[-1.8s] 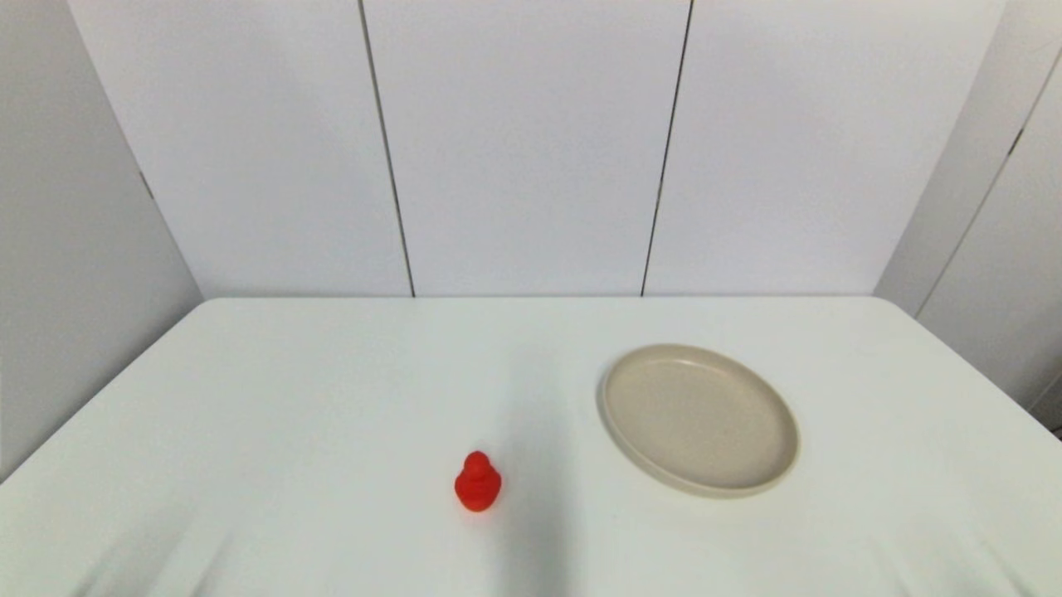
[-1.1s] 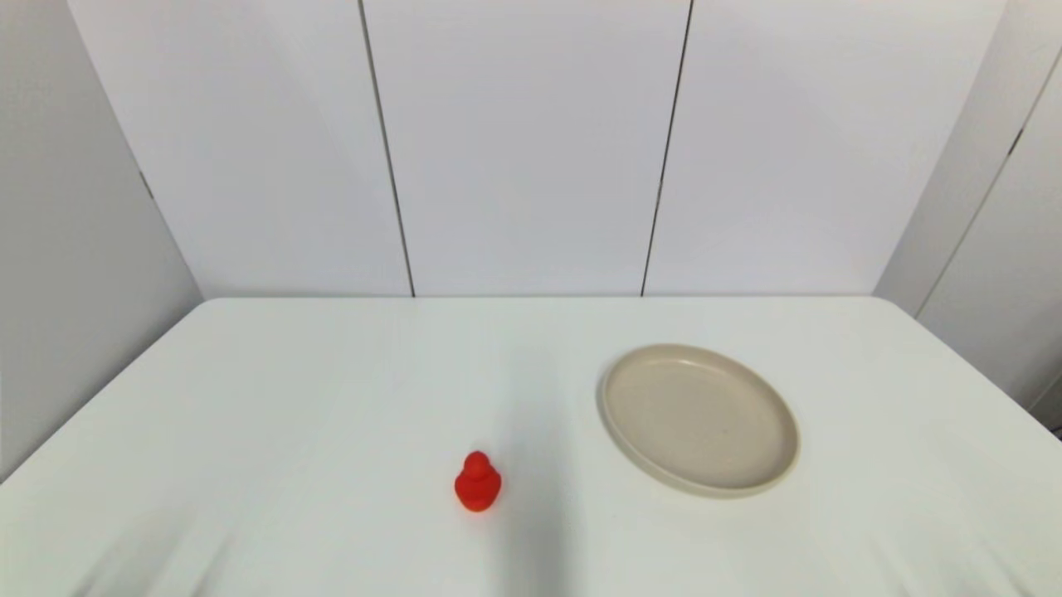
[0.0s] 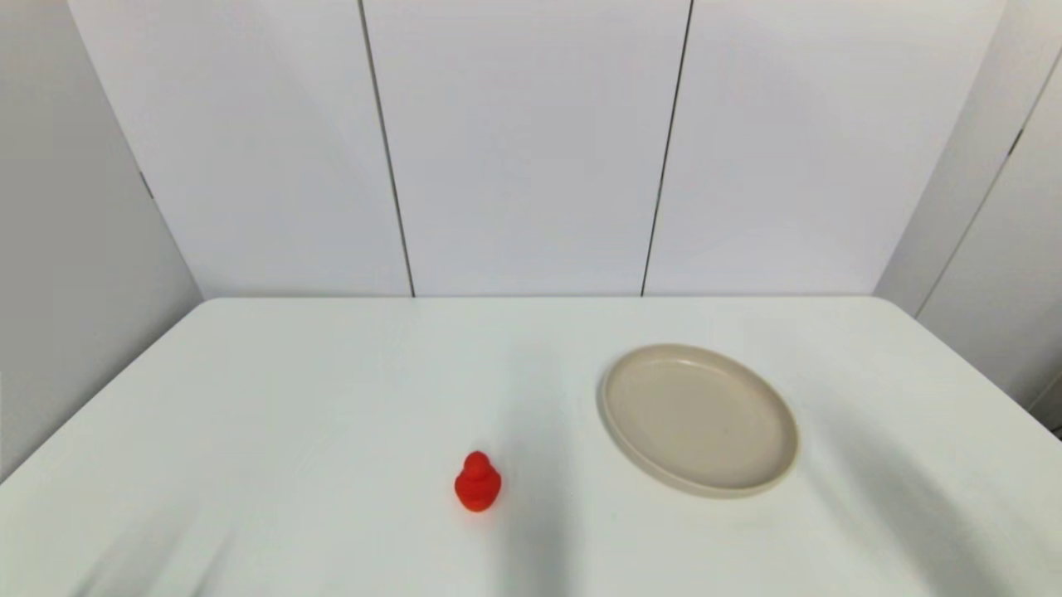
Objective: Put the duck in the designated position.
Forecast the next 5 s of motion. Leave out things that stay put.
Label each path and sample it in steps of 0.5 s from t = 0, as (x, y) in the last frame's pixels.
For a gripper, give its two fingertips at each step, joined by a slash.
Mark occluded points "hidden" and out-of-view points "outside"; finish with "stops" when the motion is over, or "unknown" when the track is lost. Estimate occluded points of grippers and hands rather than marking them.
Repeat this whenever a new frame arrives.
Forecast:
robot's right gripper: outside (911, 297)/(988, 284) (732, 308)/(797, 285) (625, 381)/(690, 341) (535, 430)/(608, 381) (479, 488)/(559, 427) (422, 488)/(521, 441) (435, 468)/(535, 443) (427, 476)/(528, 460) (425, 507)/(525, 485) (429, 515)/(526, 489)

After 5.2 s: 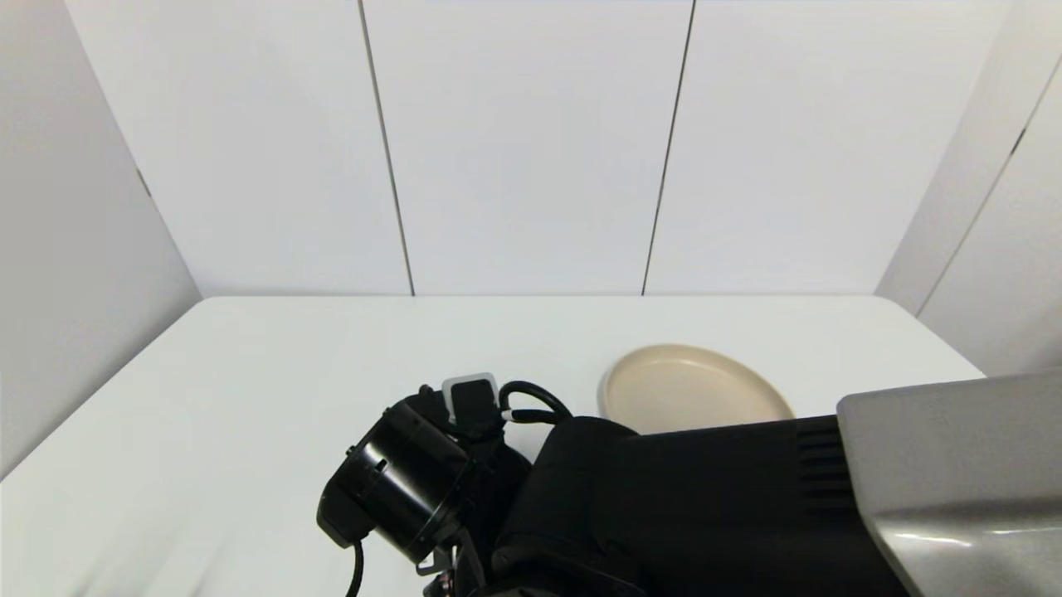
robot's right gripper: (428, 515)/(525, 488) (424, 503)/(519, 479) (428, 500)/(519, 478) (434, 489)/(501, 474) (456, 483)/(486, 476) (475, 458)/(491, 455) (478, 448)/(493, 445) (494, 423)/(510, 420) (556, 342)/(570, 339) (625, 286)/(637, 284) (656, 291)/(667, 290)

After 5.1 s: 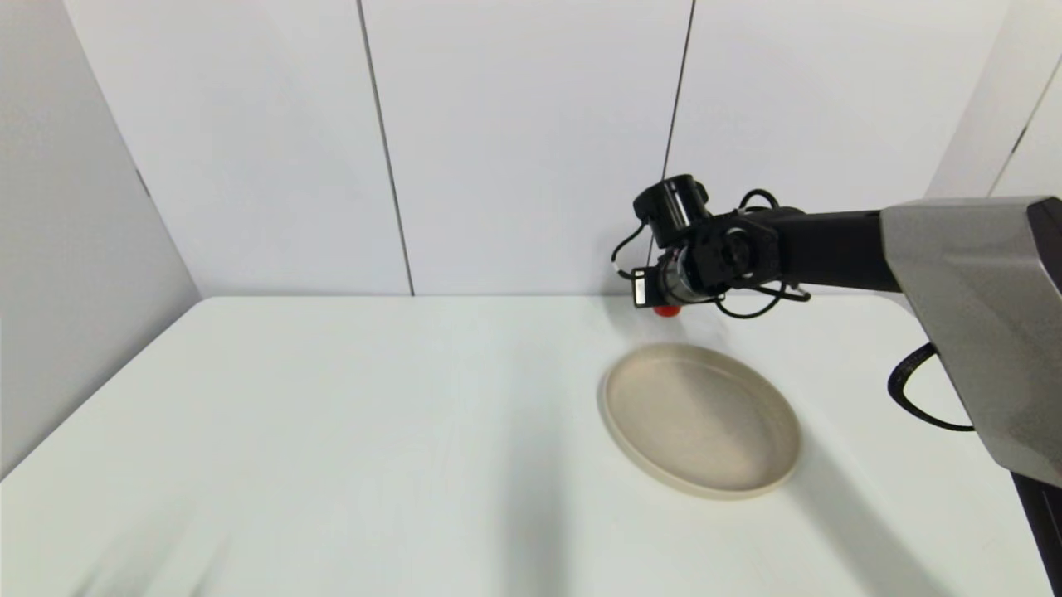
red rubber duck: (667, 300) (654, 307) (654, 310) (654, 315) (654, 321) stops
robot's right gripper: (656, 296)/(666, 295) (645, 304)/(655, 303) (648, 306)/(658, 305) (649, 312)/(659, 312) (647, 315)/(657, 314) (644, 315)/(663, 314) (632, 312)/(677, 309) (636, 307)/(697, 302) (670, 268)/(754, 259) (820, 231)/(933, 215) (1058, 330)/outside

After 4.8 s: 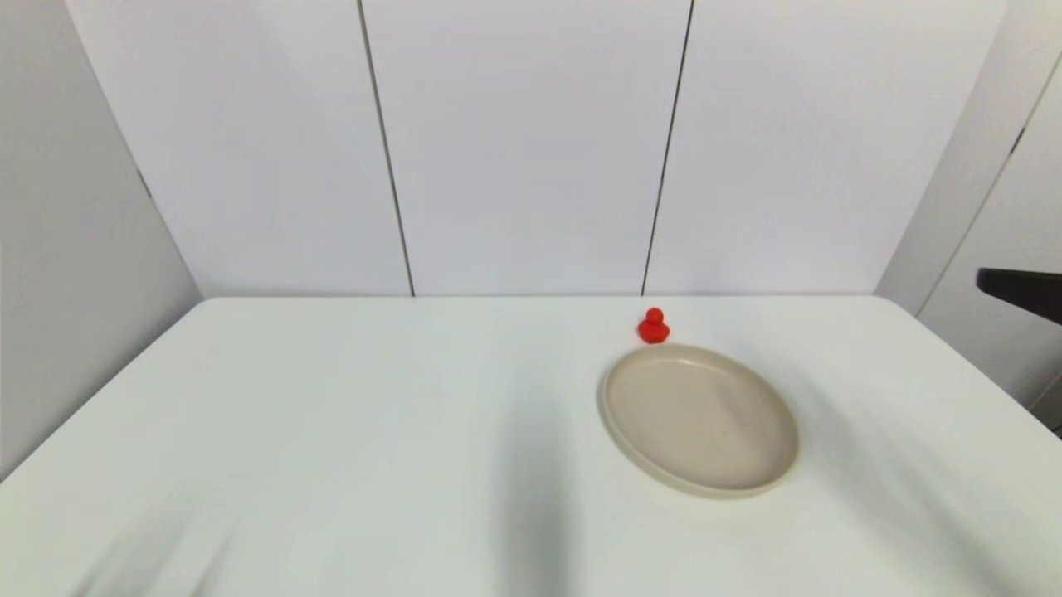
robot's right gripper: (967, 284)/outside outside outside outside outside outside outside outside outside stops

